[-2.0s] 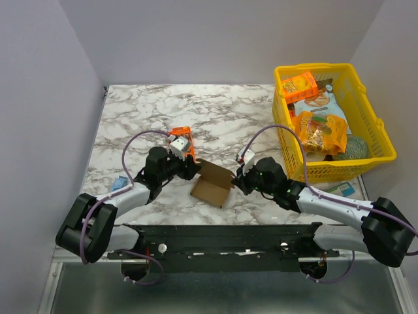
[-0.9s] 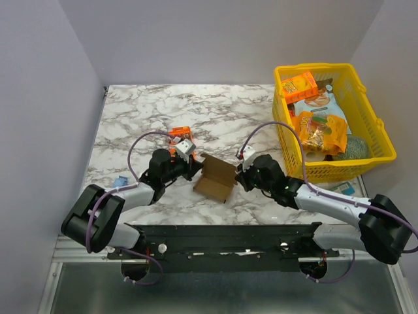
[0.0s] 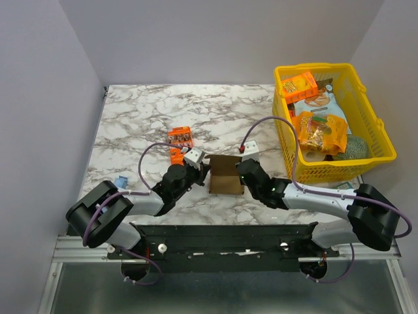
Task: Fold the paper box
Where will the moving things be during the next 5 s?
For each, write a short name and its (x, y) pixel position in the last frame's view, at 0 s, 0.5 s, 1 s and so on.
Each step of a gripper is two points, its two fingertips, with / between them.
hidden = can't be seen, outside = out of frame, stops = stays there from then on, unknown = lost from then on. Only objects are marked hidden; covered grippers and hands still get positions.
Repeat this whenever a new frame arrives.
brown cardboard box: (226, 175) (226, 179) (225, 182) (225, 186) (226, 191) (228, 197) (231, 206) (233, 211) (233, 211) (233, 210) (228, 192)
robot's left gripper: (211, 165)/(211, 165) (212, 171)/(212, 171) (212, 173)/(212, 173) (212, 180)/(212, 180) (213, 185)/(213, 185) (215, 189)/(215, 189) (218, 193)/(218, 193) (215, 196)/(219, 199) (203, 189)/(219, 201) (200, 176)/(215, 187) (189, 154)/(206, 163)
robot's right gripper: (242, 167)/(242, 167) (242, 172)/(242, 172) (242, 176)/(242, 176) (242, 184)/(242, 184) (238, 190)/(246, 189) (232, 199)/(251, 196) (236, 203)/(256, 195) (230, 203)/(250, 195) (235, 204)/(251, 196) (236, 195)/(243, 189) (230, 176)/(230, 176)

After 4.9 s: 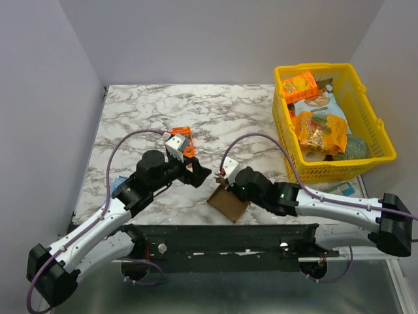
brown cardboard box: (231, 199) (218, 164) (212, 167) (212, 166) (212, 166) (213, 166) (215, 166) (216, 165) (218, 162) (221, 159) (221, 161)
robot's left gripper: (194, 160)/(211, 170) (176, 141)/(193, 149) (178, 145)/(194, 156) (181, 149)/(194, 158) (187, 146)/(197, 153) (194, 151)/(197, 153) (196, 154)/(197, 155) (201, 156)/(201, 156) (203, 152)/(203, 152) (207, 149)/(207, 149) (208, 153)/(208, 153)
robot's right gripper: (232, 184)/(232, 184) (214, 149)/(214, 149) (210, 156)/(213, 146) (222, 148)/(228, 141) (230, 158)/(236, 153) (229, 158)/(233, 155) (231, 158)/(231, 157) (232, 157)/(232, 157) (233, 154)/(233, 154) (237, 147)/(237, 147) (237, 152)/(237, 152)

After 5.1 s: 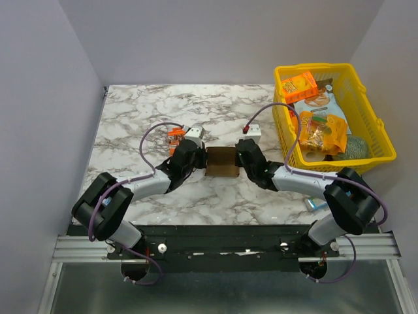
brown cardboard box: (221, 162) (221, 165) (220, 174) stops
robot's left gripper: (208, 154)/(208, 154) (207, 162)/(207, 162) (206, 167)/(206, 167) (204, 174)/(204, 174) (203, 180)/(203, 180) (191, 178)/(206, 183) (192, 172)/(207, 176) (200, 177)/(210, 179) (200, 173)/(212, 175) (205, 174)/(210, 175) (202, 172)/(214, 175)
robot's right gripper: (237, 152)/(237, 152) (237, 158)/(237, 158) (231, 168)/(241, 168) (232, 176)/(241, 175) (215, 173)/(221, 171) (213, 177)/(218, 176) stops

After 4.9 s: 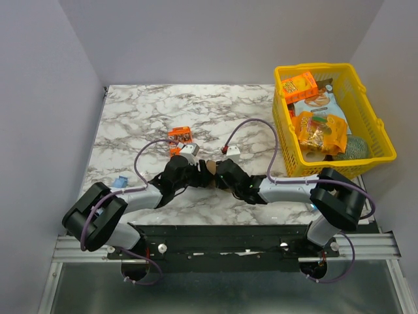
robot's left gripper: (203, 173)/(214, 175) (193, 161)/(210, 164) (193, 164)/(205, 165) (200, 168)/(204, 169) (198, 169)/(206, 170) (184, 157)/(201, 157) (169, 153)/(186, 150) (164, 147)/(183, 149) (162, 148)/(181, 150) (167, 149)/(185, 154) (175, 149)/(191, 157)
robot's right gripper: (214, 177)/(219, 176) (215, 177)/(220, 177) (215, 178)/(220, 177) (214, 178)/(219, 177) (211, 180)/(226, 175) (215, 179)/(226, 164) (212, 193)/(217, 175) (213, 185)/(219, 170) (214, 178)/(216, 173) (212, 179)/(213, 176) (214, 193)/(220, 178)

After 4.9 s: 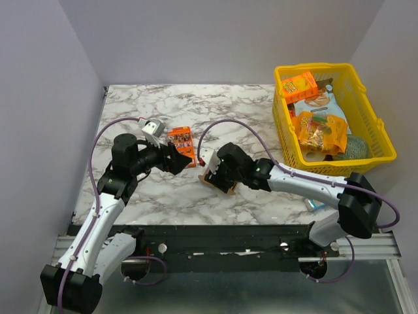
brown cardboard box: (219, 181) (222, 176) (224, 173) (223, 180) (221, 186) (221, 191) (221, 194) (221, 194) (220, 193) (219, 193) (218, 191)
robot's left gripper: (175, 149)/(191, 157) (175, 149)/(190, 158) (174, 149)/(189, 157) (174, 148)/(190, 156) (181, 151)/(194, 161) (198, 170)/(208, 181) (204, 177)/(209, 183) (205, 181)/(207, 183) (206, 183)/(206, 183) (204, 182)/(204, 182) (203, 180)/(203, 180)
robot's right gripper: (214, 186)/(219, 173) (216, 195)/(222, 181) (216, 182)/(219, 176) (218, 182)/(218, 182) (218, 184)/(218, 184) (220, 187)/(220, 187) (219, 190)/(219, 190) (220, 190)/(220, 190) (221, 189)/(222, 185) (232, 183)/(240, 173) (237, 185)/(241, 182)

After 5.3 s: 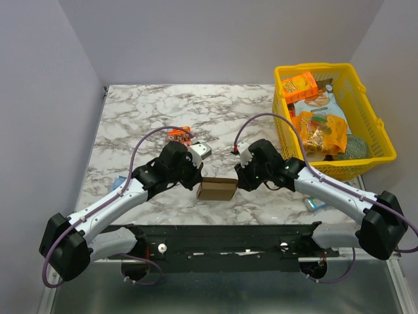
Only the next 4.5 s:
robot's right gripper: (238, 186)/(241, 184) (237, 184)/(242, 179) (236, 179)/(239, 175) (236, 178)/(236, 178) (234, 177)/(234, 177) (233, 177)/(233, 177) (229, 179)/(239, 164) (223, 198)/(227, 176) (220, 199)/(221, 177) (220, 196)/(221, 187)

